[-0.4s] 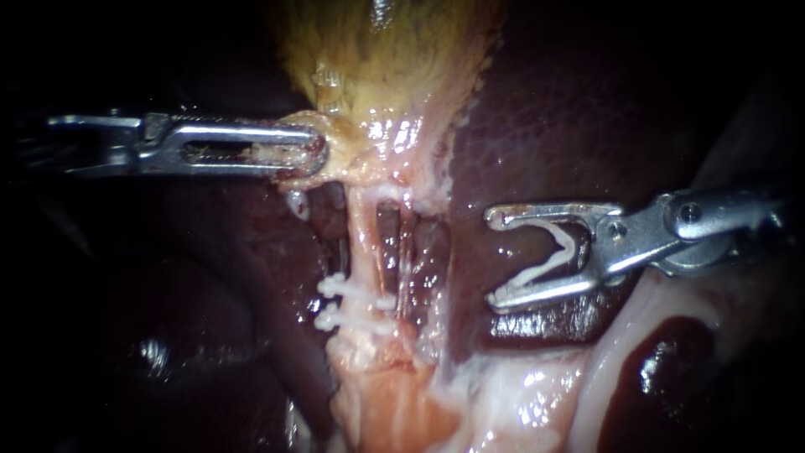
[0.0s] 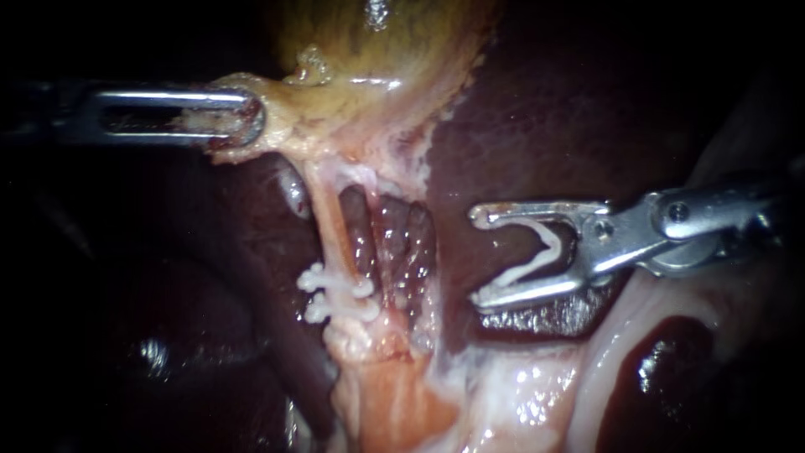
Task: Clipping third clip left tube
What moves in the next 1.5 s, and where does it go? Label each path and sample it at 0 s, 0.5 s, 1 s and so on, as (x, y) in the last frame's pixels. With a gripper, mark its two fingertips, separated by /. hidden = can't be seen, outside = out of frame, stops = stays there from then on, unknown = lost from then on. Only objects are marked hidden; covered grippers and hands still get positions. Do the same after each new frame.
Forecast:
white plastic clip: (525, 254) (405, 255) (360, 242) (314, 229)
right gripper: (472, 215)/(473, 303) (356, 219)/(345, 299) (309, 206)/(299, 282) (262, 193)/(253, 266)

